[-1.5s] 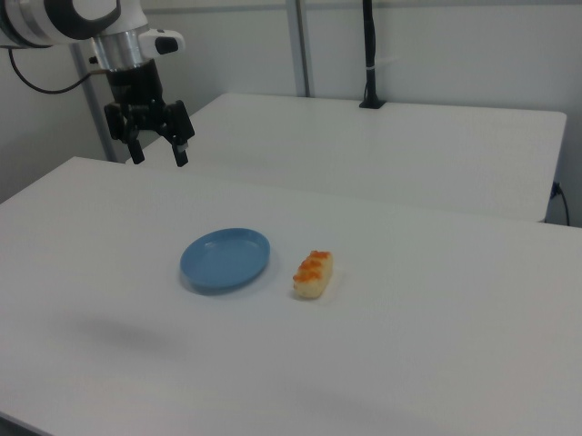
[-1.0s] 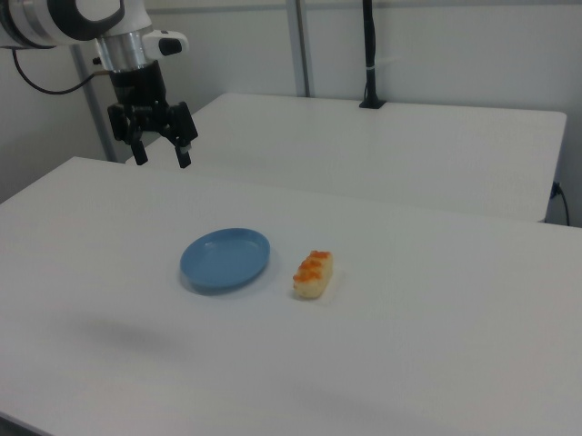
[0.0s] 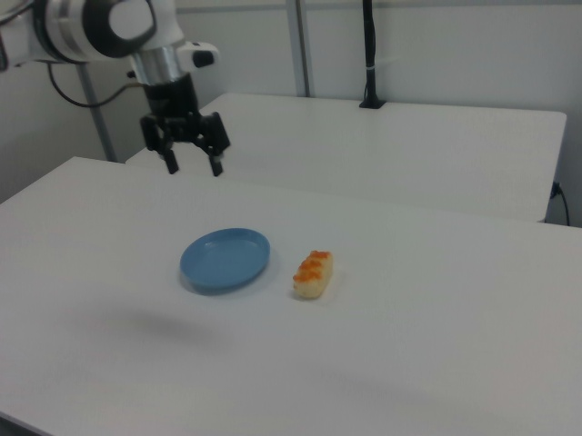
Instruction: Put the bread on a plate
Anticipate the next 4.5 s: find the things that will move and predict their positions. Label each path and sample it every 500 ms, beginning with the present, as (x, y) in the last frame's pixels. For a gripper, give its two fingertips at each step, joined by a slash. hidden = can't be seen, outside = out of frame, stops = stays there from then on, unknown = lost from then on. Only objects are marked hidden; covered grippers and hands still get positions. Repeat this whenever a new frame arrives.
toasted bread roll: (313, 274) (313, 274) (313, 274) (313, 274) (317, 269) (292, 254) (249, 237) (239, 243) (229, 248) (222, 253)
gripper: (218, 174)/(177, 173) (276, 214)/(236, 210) (307, 252)/(268, 246) (334, 272)/(296, 266) (335, 284)/(309, 278) (311, 259)/(296, 255) (248, 244)/(233, 240) (236, 257)/(217, 253) (232, 225)/(200, 219) (184, 162)/(148, 157)

